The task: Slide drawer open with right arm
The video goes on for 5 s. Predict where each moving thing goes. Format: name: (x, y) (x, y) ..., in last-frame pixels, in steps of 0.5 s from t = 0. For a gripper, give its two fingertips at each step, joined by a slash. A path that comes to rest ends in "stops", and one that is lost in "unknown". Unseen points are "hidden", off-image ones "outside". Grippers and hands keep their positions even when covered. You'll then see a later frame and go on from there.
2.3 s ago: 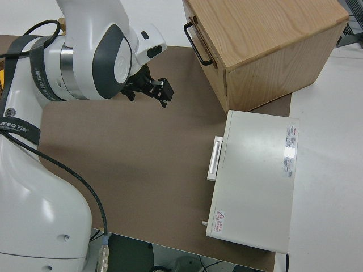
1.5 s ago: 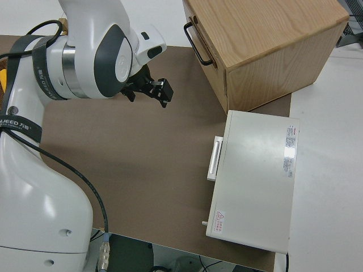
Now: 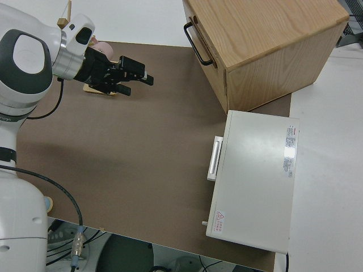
black robot gripper: (153, 82)/(130, 92) (147, 79)/(134, 93) (141, 77)/(138, 94) (141, 80)/(141, 96) (141, 81)/(144, 96) (145, 73)/(149, 89) (150, 72)/(154, 88) (154, 71)/(159, 87) (162, 68)/(167, 84) (174, 60)/(178, 77) (183, 56)/(187, 73)

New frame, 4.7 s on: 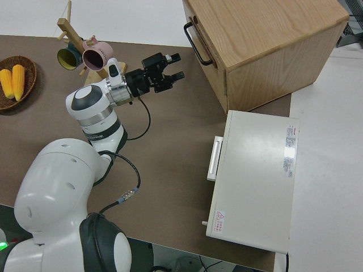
wooden drawer with black handle: (243, 33) (243, 33) (243, 33) (243, 33) (243, 33) (243, 33) (243, 33) (242, 33) (237, 35) (231, 38) (217, 43)
small green packet: hidden hidden hidden hidden hidden hidden hidden hidden hidden (221, 51) (208, 57)
black robot gripper: (180, 57)/(184, 74) (186, 55)/(189, 72) (193, 52)/(194, 70) (195, 49)/(196, 68) (194, 44)/(196, 63) (191, 36)/(194, 56) (192, 33)/(194, 50) (199, 40)/(199, 46) (192, 42)/(193, 48) (186, 45)/(186, 51) (171, 51)/(172, 57)

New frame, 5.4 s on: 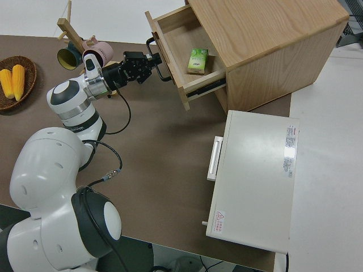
wooden drawer with black handle: (206, 48) (187, 56) (178, 60) (173, 62) (171, 63) stops
small green packet: (198, 61) (179, 70) (169, 74) (164, 76) (162, 77) stops
black robot gripper: (159, 56)/(161, 61) (140, 64)/(142, 70) (129, 69)/(132, 74) (124, 71)/(127, 76) (122, 72)/(125, 77) (121, 72)/(124, 77) (119, 72)/(123, 78) (107, 65)/(117, 80) (101, 67)/(111, 82) (96, 70)/(103, 85) (103, 73)/(100, 83)

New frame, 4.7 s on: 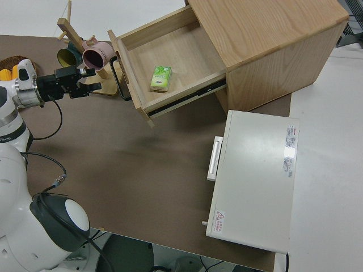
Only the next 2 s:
black robot gripper: (95, 71)/(101, 86) (107, 74)/(99, 82) (120, 77)/(98, 79) (145, 81)/(116, 79) (164, 84)/(132, 79)

